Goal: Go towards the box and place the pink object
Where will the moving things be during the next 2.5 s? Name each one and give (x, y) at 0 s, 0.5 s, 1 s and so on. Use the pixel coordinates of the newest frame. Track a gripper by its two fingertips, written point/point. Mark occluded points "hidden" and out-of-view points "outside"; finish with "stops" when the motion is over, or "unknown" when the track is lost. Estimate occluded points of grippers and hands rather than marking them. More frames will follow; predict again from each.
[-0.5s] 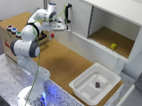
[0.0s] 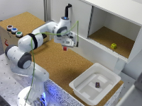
pink-red cube: (65, 48) hidden hidden hidden hidden (94, 81)
gripper: (67, 47)/(64, 46) (81, 60)/(78, 59) (92, 71)/(89, 70) (98, 76)/(94, 74) (99, 77)/(96, 75) (100, 75)/(95, 73)

